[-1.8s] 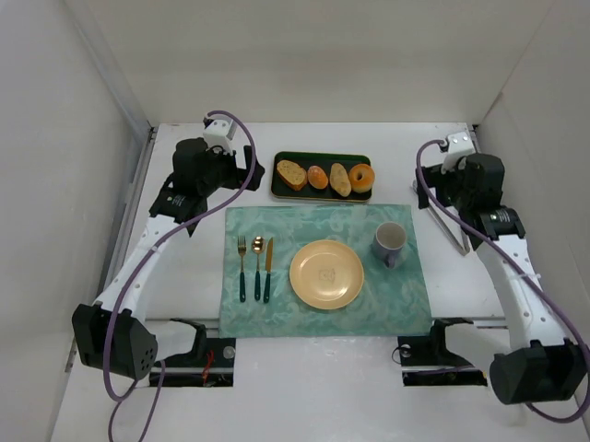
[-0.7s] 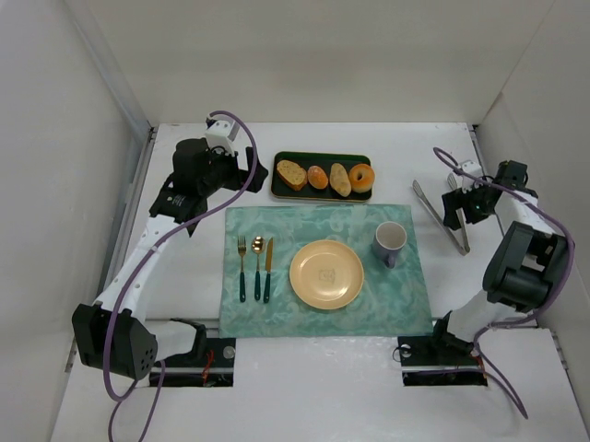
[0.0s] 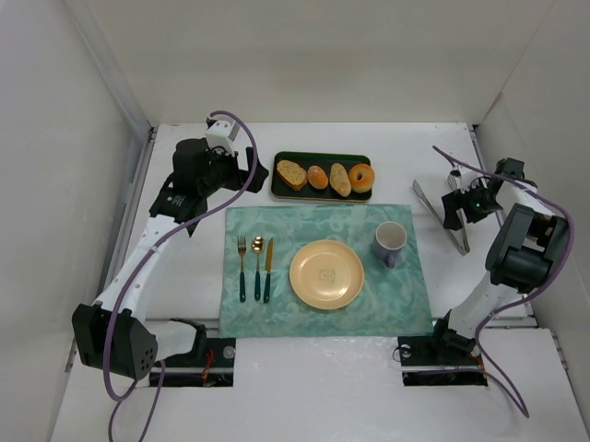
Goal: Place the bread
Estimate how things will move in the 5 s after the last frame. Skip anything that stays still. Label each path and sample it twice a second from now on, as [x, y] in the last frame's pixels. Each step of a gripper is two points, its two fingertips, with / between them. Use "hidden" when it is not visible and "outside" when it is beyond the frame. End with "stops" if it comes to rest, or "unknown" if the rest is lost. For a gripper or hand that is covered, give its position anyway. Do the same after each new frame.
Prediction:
metal tongs: [446, 215] [446, 215] [446, 215] [447, 213] [446, 209] [445, 189] [412, 173] [399, 173] [398, 185] [396, 182] [392, 181]
robot's right gripper: [446, 226]/[467, 215] [445, 231]/[466, 220] [447, 232]/[467, 221] [448, 231]/[466, 222] [450, 229]/[463, 222] [448, 208]/[461, 202] [412, 183]/[425, 174] [402, 187]/[414, 178] [403, 199]/[415, 190] [402, 195]/[413, 187] [396, 191]/[408, 187]

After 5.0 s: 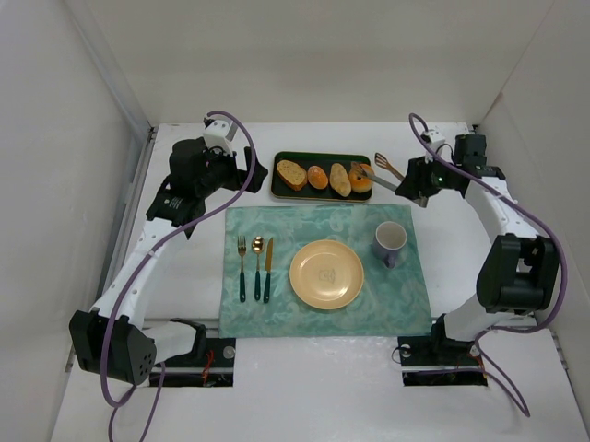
metal tongs: [392, 180] [392, 182] [391, 183] [390, 184] [390, 184] [389, 184] [390, 180] [393, 171] [387, 183] [369, 233] [365, 255]
golden bagel: [361, 178] [361, 178] [361, 178] [361, 178] [361, 178] [360, 178] [359, 173] [360, 162] [346, 175] [325, 239] [324, 267]
robot's left gripper: [236, 161]/[267, 170] [236, 161]/[267, 170] [235, 160]/[266, 169] [235, 160]/[266, 169] [235, 160]/[266, 169] [235, 160]/[266, 169] [235, 160]/[266, 169] [235, 160]/[266, 169] [229, 157]/[262, 165] [224, 151]/[258, 160] [222, 151]/[256, 159]
robot's right gripper: [396, 191]/[408, 188] [395, 192]/[407, 191] [394, 191]/[406, 191] [394, 191]/[405, 190] [393, 193]/[404, 193] [394, 193]/[402, 193] [394, 193]/[401, 193] [401, 181]/[408, 180] [403, 192]/[409, 187] [382, 253]/[383, 245] [384, 258]/[385, 250]

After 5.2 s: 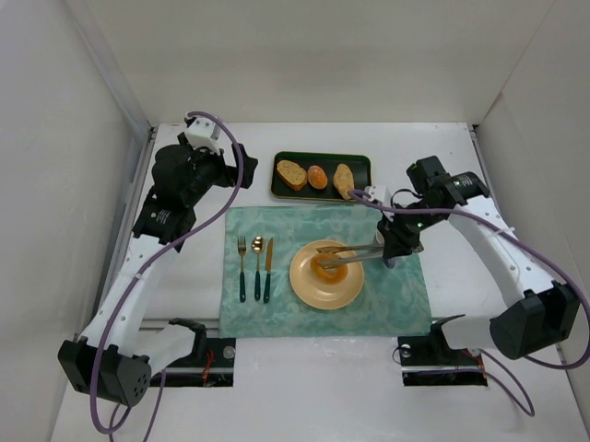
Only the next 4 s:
metal tongs: [368, 254] [368, 248] [364, 237] [369, 186] [448, 165] [454, 192] [449, 205] [446, 212] [445, 215]
robot's left gripper: [222, 151]/[256, 159] [221, 150]/[255, 158] [221, 150]/[255, 158] [221, 150]/[255, 158] [220, 150]/[255, 158] [220, 149]/[255, 157] [229, 158]/[262, 164] stops
robot's right gripper: [383, 256]/[385, 249] [383, 257]/[386, 244] [380, 250]/[384, 237] [366, 195]/[374, 184] [454, 176]/[468, 172] [459, 206]/[472, 202] [453, 219]/[466, 215] [448, 234]/[465, 230] [454, 221]/[482, 214]

